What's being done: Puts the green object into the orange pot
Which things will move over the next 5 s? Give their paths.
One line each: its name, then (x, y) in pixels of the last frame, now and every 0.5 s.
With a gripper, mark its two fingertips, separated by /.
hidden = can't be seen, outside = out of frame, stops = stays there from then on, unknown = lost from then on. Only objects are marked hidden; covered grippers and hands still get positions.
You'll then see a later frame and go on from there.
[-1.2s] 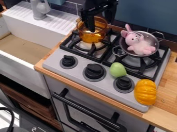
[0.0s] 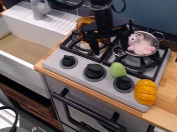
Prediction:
green toy pear: (118, 70) (118, 70) (118, 70) (120, 69) (121, 69) (121, 68) (116, 64) (110, 53) (100, 36) (91, 22) (89, 27)
black robot gripper: (97, 55)/(124, 51) (103, 64)/(128, 62) (107, 70)/(130, 71) (109, 73)/(131, 74) (112, 76)/(132, 77) (113, 78)/(131, 79) (108, 75)/(127, 76) (101, 65)/(121, 64) (93, 49)/(112, 45) (86, 33)/(103, 28) (90, 31)/(105, 26)

